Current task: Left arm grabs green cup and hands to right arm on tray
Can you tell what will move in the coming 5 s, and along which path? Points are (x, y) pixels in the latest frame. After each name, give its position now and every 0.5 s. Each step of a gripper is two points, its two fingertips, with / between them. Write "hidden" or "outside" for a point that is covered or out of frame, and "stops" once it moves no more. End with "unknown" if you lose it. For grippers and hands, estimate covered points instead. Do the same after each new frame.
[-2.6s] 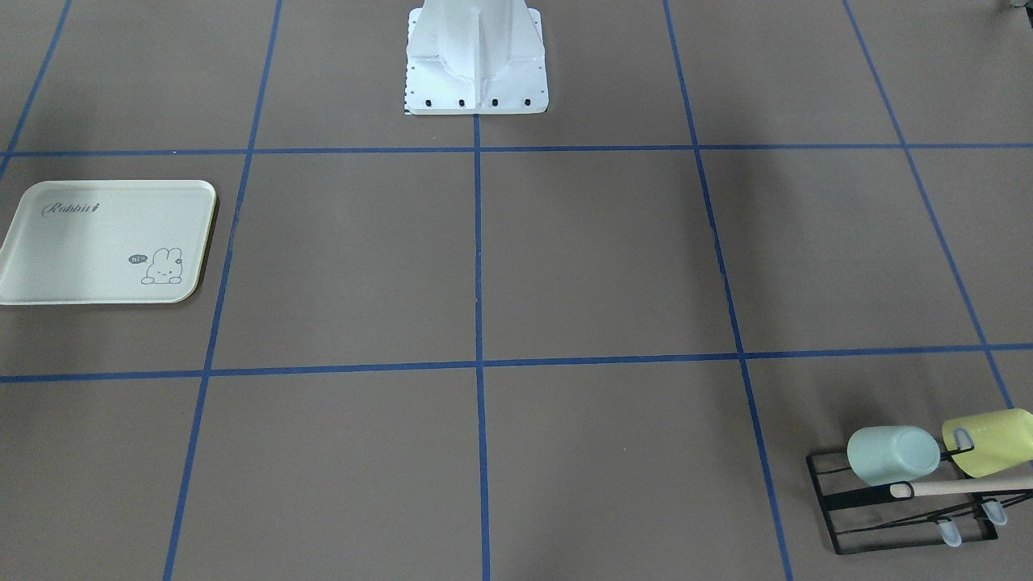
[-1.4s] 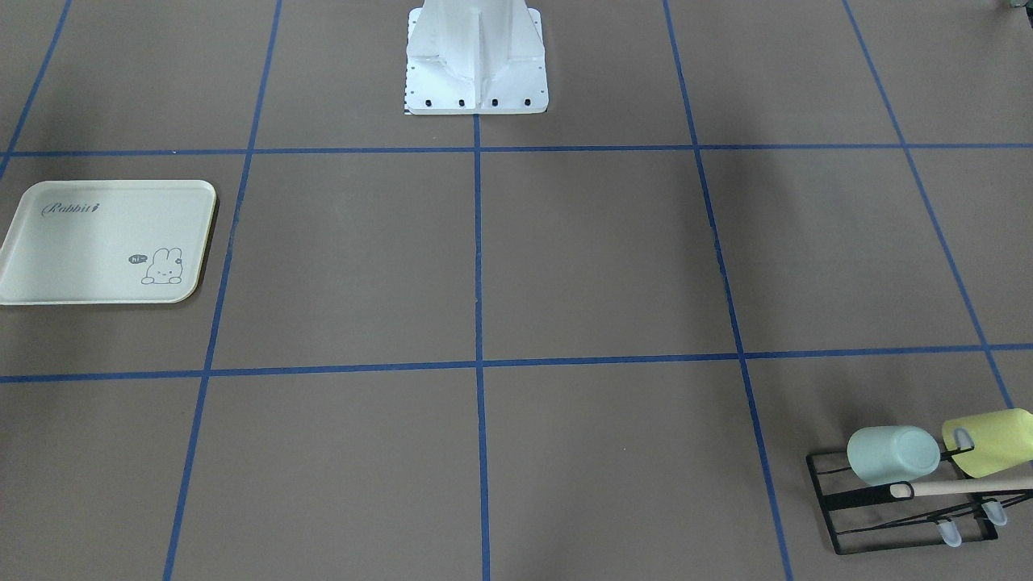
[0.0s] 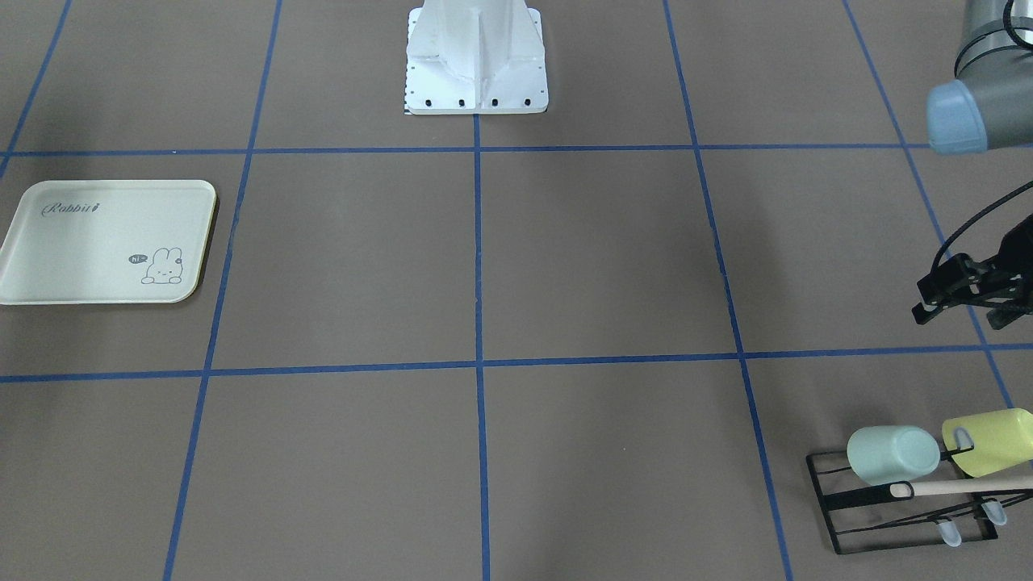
robot's left gripper: (988, 323)/(919, 317) (964, 377)/(894, 373) (955, 416)/(882, 414) (941, 438)/(869, 436) (935, 438)/(866, 437) (933, 442)/(865, 441) (932, 444)/(866, 444) (932, 445)/(866, 444) (931, 445)/(868, 445) (945, 455)/(896, 456) (977, 449)/(925, 450)

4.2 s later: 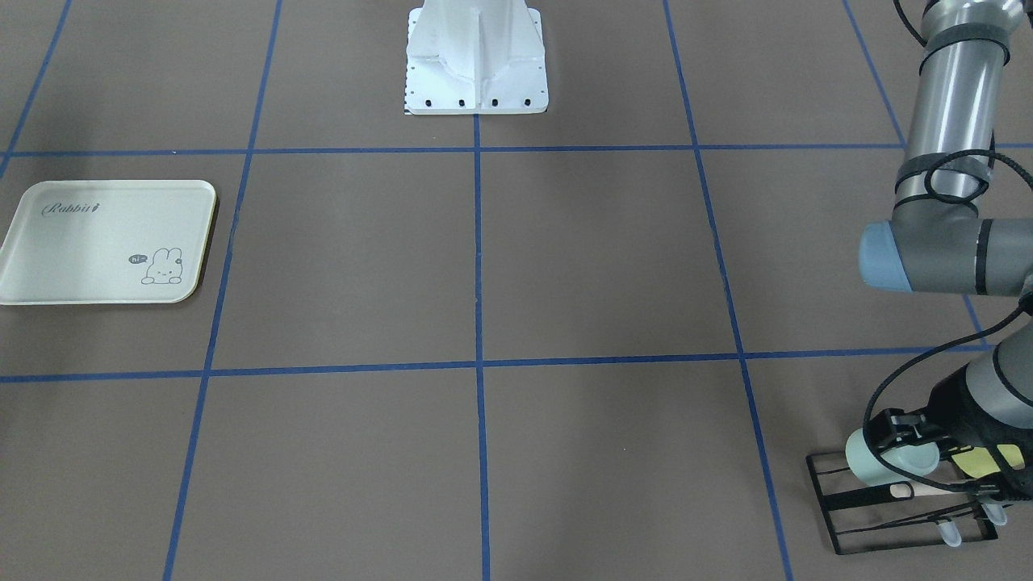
pale green cup: (893, 454) (927, 464) (869, 415) (802, 360) (736, 305) (552, 225) (454, 179) (424, 136) (450, 89) (476, 41) (485, 12)
robot's left gripper: (932, 447)/(873, 448) (967, 460)/(916, 461) (979, 428)/(926, 429) (951, 362)/(897, 366) (785, 287)/(740, 296) (580, 203)/(539, 213) (469, 161)/(434, 164) (451, 122)/(431, 116) (476, 70)/(471, 66) (510, 7)/(514, 4) outside
robot's right gripper: outside outside outside outside outside (49, 256)/outside (152, 235)/(109, 256) (251, 163)/(225, 194) (314, 72)/(304, 121) (376, 8)/(378, 66) outside/(402, 59)

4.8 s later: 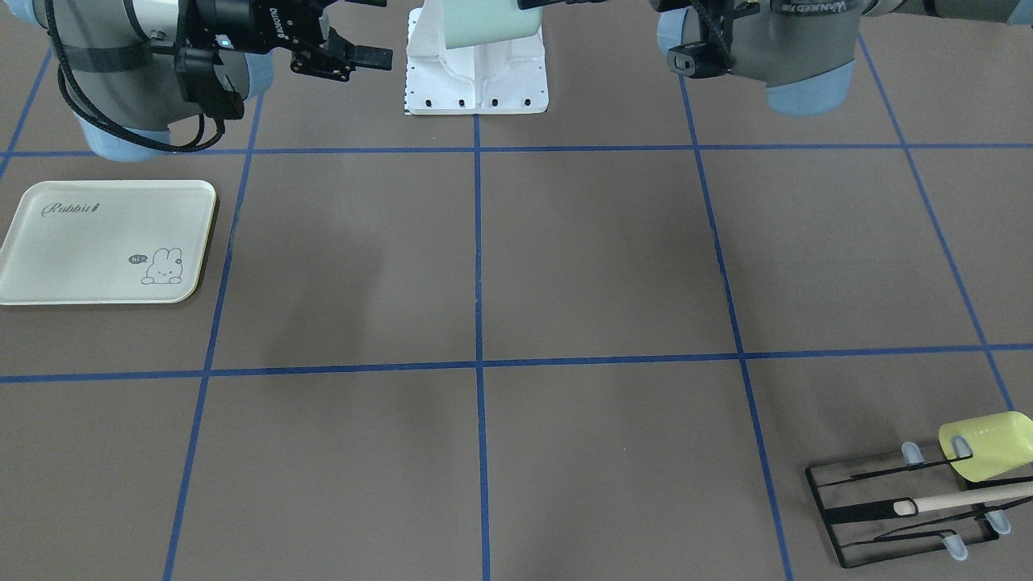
pale green cup: (491, 15) (479, 9) (467, 3) (453, 0) (437, 0) (415, 8) (391, 21) (324, 70) (207, 163) (132, 211) (93, 223)
robot's left gripper: outside outside outside outside outside outside outside (545, 31)/(557, 14) (553, 131)/(553, 127) (551, 185)/(524, 193) (554, 201)/(526, 213)
robot's right gripper: outside/(393, 60) outside/(410, 56) outside/(417, 52) outside/(429, 42) outside/(438, 27) (438, 5)/(438, 9) (422, 16)/(422, 19) (344, 99)/(344, 102) (209, 192)/(208, 193) (101, 235)/(100, 235) (59, 237)/(57, 238)

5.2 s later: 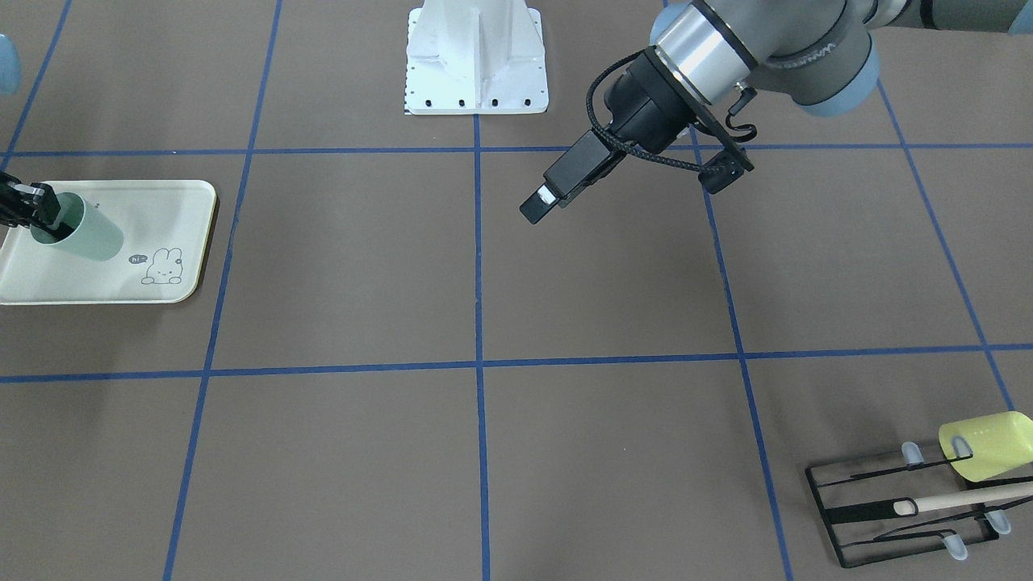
robot's left gripper: (554, 204)/(527, 216) (552, 204)/(524, 217) (549, 203)/(521, 215) (547, 202)/(518, 214) (546, 202)/(517, 214) (549, 207)/(521, 219) (611, 250)/(572, 262) (807, 275)/(755, 282) (994, 224)/(925, 222) outside/(994, 160) outside/(1026, 156)
robot's right gripper: (67, 237)/(65, 237) (74, 233)/(72, 233) (62, 232)/(59, 232) (70, 229)/(39, 229) (45, 204)/outside outside outside outside outside outside outside

